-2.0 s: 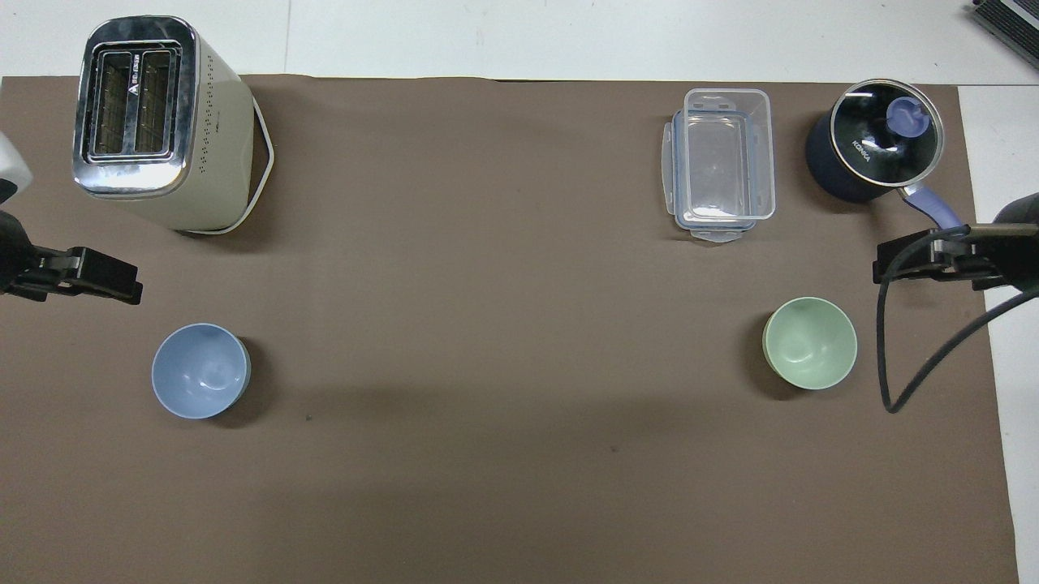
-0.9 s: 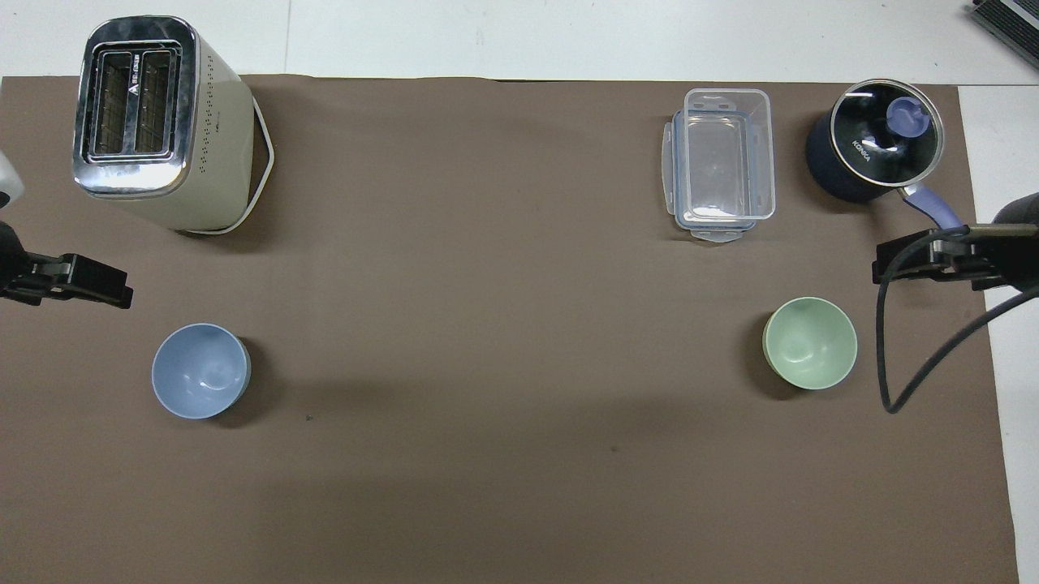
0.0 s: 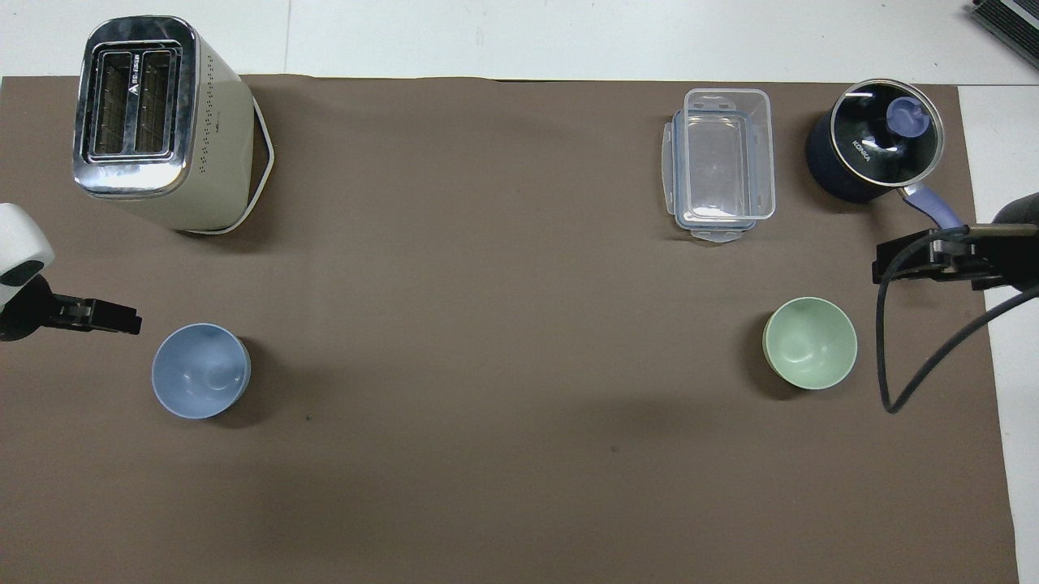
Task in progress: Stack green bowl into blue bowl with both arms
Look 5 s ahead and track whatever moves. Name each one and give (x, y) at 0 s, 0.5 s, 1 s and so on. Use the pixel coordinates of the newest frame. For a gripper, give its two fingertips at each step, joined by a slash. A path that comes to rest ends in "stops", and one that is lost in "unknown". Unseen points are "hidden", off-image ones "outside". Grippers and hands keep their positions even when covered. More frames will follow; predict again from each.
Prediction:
blue bowl: (200, 370) (200, 370) (200, 370) (204, 358) (230, 341) (336, 335) (452, 355) (498, 374) (507, 381) stops
robot's left gripper: (136, 326)/(66, 322) (171, 341)/(107, 338) (196, 358)/(148, 356) (168, 355)/(165, 355) (166, 339)/(163, 338) (287, 335)/(284, 335) (414, 358)/(411, 358) (469, 384)/(462, 385) (445, 331)/(390, 342) (327, 287)/(261, 292) (200, 281)/(127, 279)
robot's right gripper: (975, 281)/(880, 275) (975, 282)/(880, 275) (975, 282)/(880, 275) (976, 282)/(880, 275) (976, 282)/(880, 275) (977, 282)/(881, 275) (982, 282)/(886, 274) (996, 269)/(901, 260) (990, 264)/(903, 262) (935, 287)/(866, 288) (887, 308)/(828, 309)

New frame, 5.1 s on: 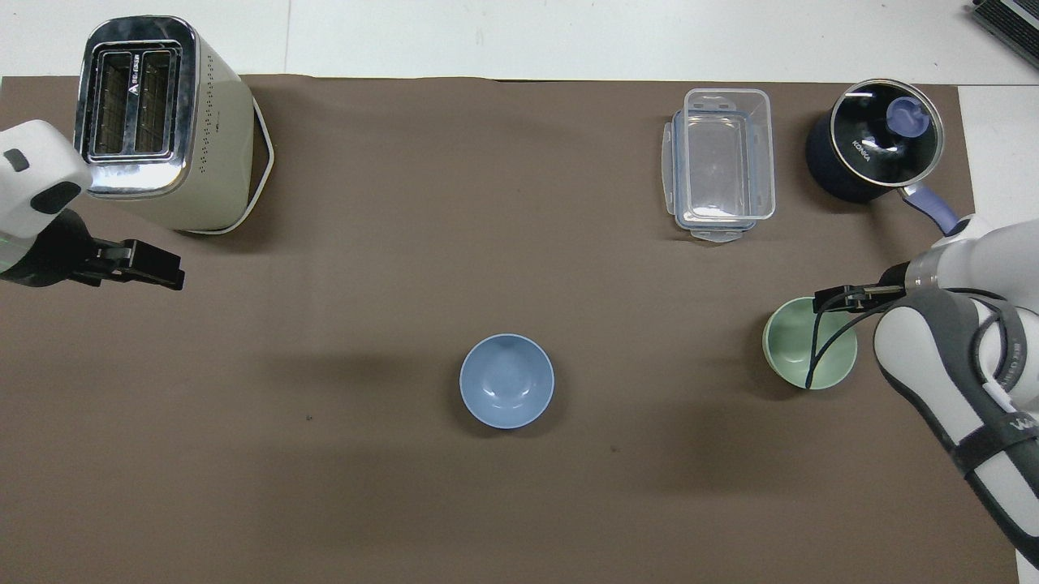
green bowl: (810, 342) (810, 342) (804, 341) (803, 340) (780, 340) (701, 348) (584, 369) (523, 383) (510, 383) stops
robot's left gripper: (180, 281)/(103, 279) (148, 284)/(66, 279) stops
robot's right gripper: (882, 313)/(823, 313) (871, 324)/(819, 325) (854, 329)/(829, 330) (847, 342)/(845, 342) (853, 342)/(850, 342) (753, 344)/(750, 344) (624, 372)/(621, 373) (579, 382)/(576, 382) (560, 380)/(558, 380) stops

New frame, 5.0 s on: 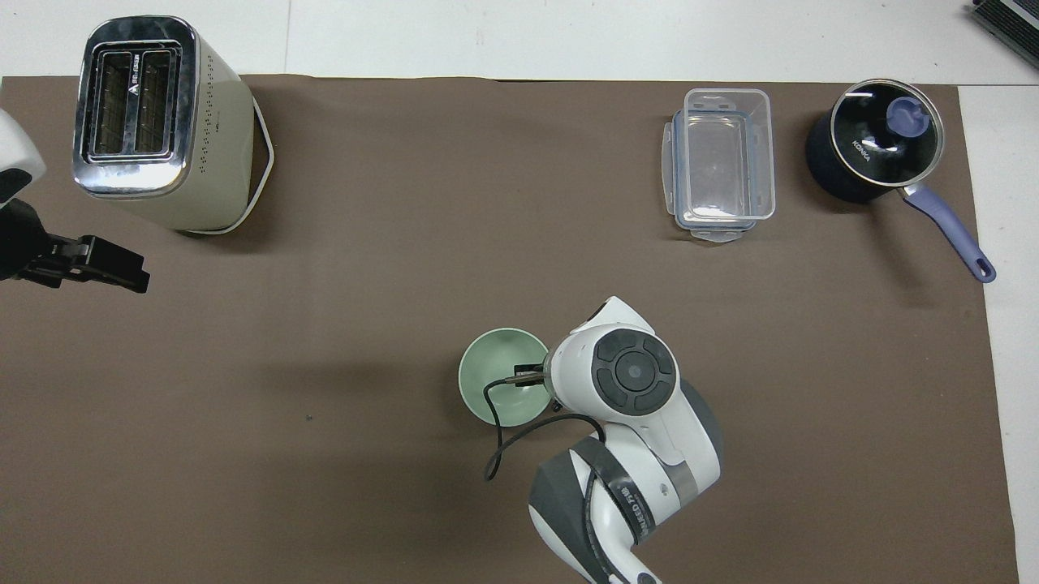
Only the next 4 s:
robot's right gripper: (558, 377)/(555, 377) (564, 375)/(543, 376) (605, 348)/(543, 348) (746, 296)/(674, 291) (913, 250)/(828, 240) (1004, 256)/(904, 243) (994, 267)/(895, 255) (993, 284)/(894, 272) (991, 285)/(893, 273)

